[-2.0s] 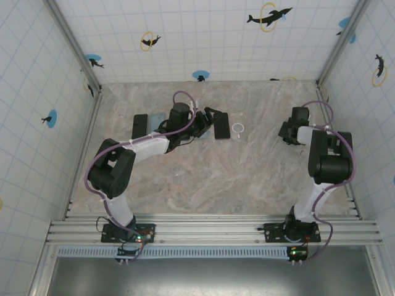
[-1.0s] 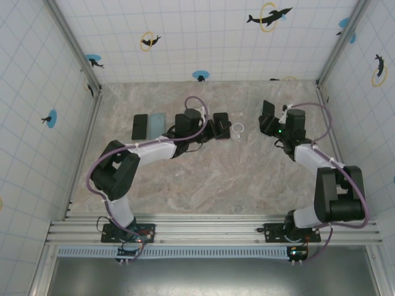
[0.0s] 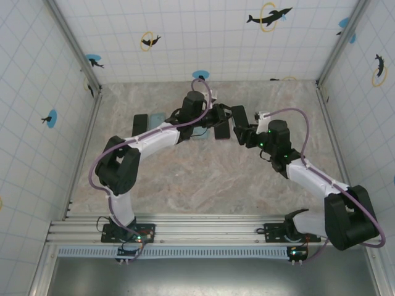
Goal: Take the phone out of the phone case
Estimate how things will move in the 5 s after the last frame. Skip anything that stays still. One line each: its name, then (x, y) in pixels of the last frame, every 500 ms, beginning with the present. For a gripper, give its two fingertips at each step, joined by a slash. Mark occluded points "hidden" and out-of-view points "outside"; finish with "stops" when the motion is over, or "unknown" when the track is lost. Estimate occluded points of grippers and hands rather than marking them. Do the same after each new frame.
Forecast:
black smartphone: (241, 120) (239, 121) (231, 117) (221, 110) (227, 107) (231, 108) (232, 109) (236, 107) (236, 112) (232, 124) (224, 138)
light blue phone case: (241, 120) (239, 121) (231, 117) (221, 111) (227, 107) (231, 108) (232, 109) (236, 107) (236, 112) (232, 124) (224, 138)
robot's left gripper: (231, 115)/(236, 112) (235, 116)/(236, 116) (226, 119)/(227, 118) (210, 106)/(210, 105) (215, 105)/(215, 104) (219, 107)/(219, 106) (221, 108)/(221, 107) (222, 109)/(220, 103) (208, 105)/(212, 96) (215, 97)/(224, 100) (211, 124)/(213, 136)
robot's right gripper: (234, 128)/(248, 126) (232, 130)/(246, 126) (236, 126)/(255, 122) (241, 128)/(252, 132) (238, 125)/(243, 128) (238, 112)/(239, 115) (235, 110)/(235, 111) (236, 109)/(235, 110) (243, 108)/(244, 108) (233, 122)/(235, 121) (225, 141)/(226, 139)

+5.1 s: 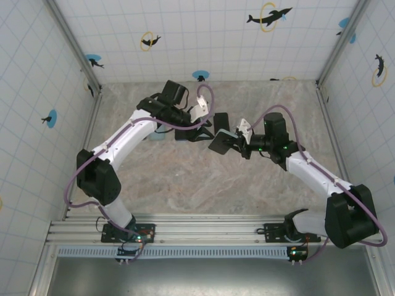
black smartphone: (223, 141) (219, 144) (216, 148) (215, 140) (218, 126) (220, 116) (218, 113) (218, 111) (218, 110) stops
light blue phone case: (223, 141) (219, 144) (216, 147) (215, 140) (218, 126) (220, 116) (218, 113) (218, 112) (218, 110) stops
robot's left gripper: (211, 127)/(213, 138) (216, 137)/(216, 143) (216, 143)/(215, 145) (216, 139)/(216, 140) (216, 114)/(216, 114) (213, 107)/(214, 106) (208, 105)/(209, 105) (208, 105)/(208, 104) (208, 105)/(209, 103) stops
robot's right gripper: (223, 143)/(223, 141) (215, 146)/(215, 144) (214, 149)/(215, 146) (214, 149)/(217, 136) (230, 134)/(240, 127) (235, 131)/(239, 134) (230, 131)/(231, 133) (227, 129)/(227, 130) (227, 128)/(227, 128) (228, 125)/(228, 125) (228, 124)/(228, 124)

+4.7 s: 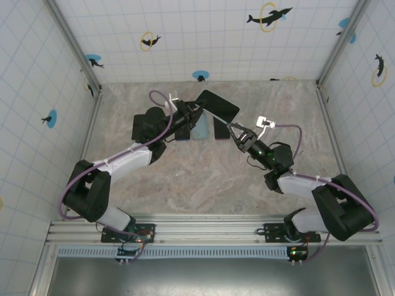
black smartphone: (217, 107) (217, 107) (218, 109) (217, 118) (213, 131) (210, 138) (209, 139) stops
light blue phone case: (217, 108) (217, 107) (218, 110) (217, 118) (213, 131) (210, 138) (209, 139) stops
robot's left gripper: (207, 103)/(207, 102) (207, 102)/(207, 101) (209, 104)/(209, 103) (211, 103)/(212, 103) (208, 126)/(208, 127) (207, 130)/(207, 131) (207, 130)/(207, 131) (206, 131)/(207, 132) (207, 132)/(207, 133) (205, 130)/(205, 131) (205, 127)/(205, 128)
robot's right gripper: (228, 124)/(228, 124) (227, 125)/(227, 125) (227, 127)/(228, 127) (227, 141)/(233, 136) (224, 153)/(226, 146) (219, 157)/(219, 152) (217, 157)/(217, 155) (217, 160)/(217, 156) (217, 160)/(217, 158) (214, 158)/(214, 156) (212, 156)/(213, 154)

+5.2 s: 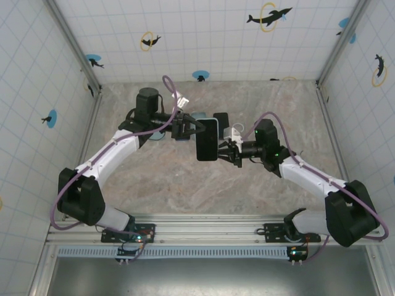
black smartphone: (207, 139) (207, 131) (208, 120) (208, 117) (213, 118) (221, 115) (223, 112) (222, 112) (224, 114) (226, 114) (228, 113)
light blue phone case: (207, 139) (207, 131) (208, 121) (208, 118) (213, 119) (221, 116) (224, 114) (223, 113) (224, 116) (227, 115) (229, 114)
robot's left gripper: (205, 128)/(205, 129) (205, 118)/(205, 118) (202, 109)/(202, 108) (201, 107)/(201, 105) (198, 111)/(200, 103) (207, 131)/(210, 123) (219, 132)/(219, 124) (222, 131)/(222, 124) (223, 130)/(223, 124) (225, 125)/(225, 122) (226, 124)/(226, 123)
robot's right gripper: (211, 155)/(211, 151) (211, 144)/(212, 140) (216, 132)/(217, 133) (218, 127)/(218, 127) (221, 126)/(221, 127) (229, 122)/(229, 123) (229, 121)/(229, 121) (228, 121)/(228, 122) (229, 126)/(230, 126) (231, 125)/(231, 126) (233, 126)/(234, 126)

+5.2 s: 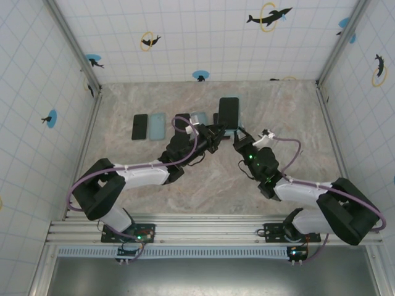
black smartphone: (228, 113) (234, 116) (248, 116) (258, 120) (262, 122) (263, 123) (263, 125) stops
light blue phone case: (231, 114) (262, 109) (280, 113) (288, 116) (288, 120) (287, 123) (287, 124) (287, 125) (286, 128) (285, 127) (282, 123)
robot's left gripper: (227, 125)/(227, 124) (232, 127)/(232, 126) (251, 122)/(251, 121) (258, 128)/(258, 127) (262, 131)/(262, 130) (265, 129)/(266, 127) (264, 135)/(267, 127) (262, 140)/(266, 131) (260, 142)/(265, 131) (259, 141)/(265, 129) (245, 119)/(254, 110)
robot's right gripper: (236, 126)/(237, 127) (264, 120)/(265, 121) (285, 122)/(286, 123) (291, 125)/(292, 126) (290, 131)/(291, 131) (291, 132)/(292, 133) (291, 132)/(291, 133) (290, 133)/(290, 134) (289, 134)/(290, 135) (288, 136)/(289, 137) (285, 127)/(286, 128)

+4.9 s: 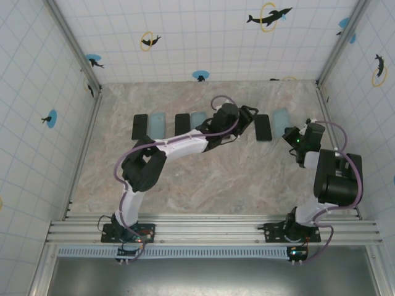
robot's left gripper: (249, 121)/(257, 111) (229, 124)/(239, 116) (229, 122)/(238, 114) (226, 122)/(234, 114) (224, 120)/(232, 113) (225, 120)/(233, 113) (227, 121)/(235, 112) (215, 120)/(227, 114) (168, 125)/(186, 126) (130, 158)/(150, 156) (129, 155)/(149, 154)
robot's right gripper: (286, 128)/(287, 129) (284, 128)/(285, 129) (284, 130)/(288, 134) (282, 128)/(289, 131) (271, 122)/(277, 124) (271, 127)/(273, 128) (271, 130)/(271, 130) (270, 123)/(274, 124) (255, 137)/(268, 136) (274, 150)/(293, 152) (277, 147)/(299, 148)

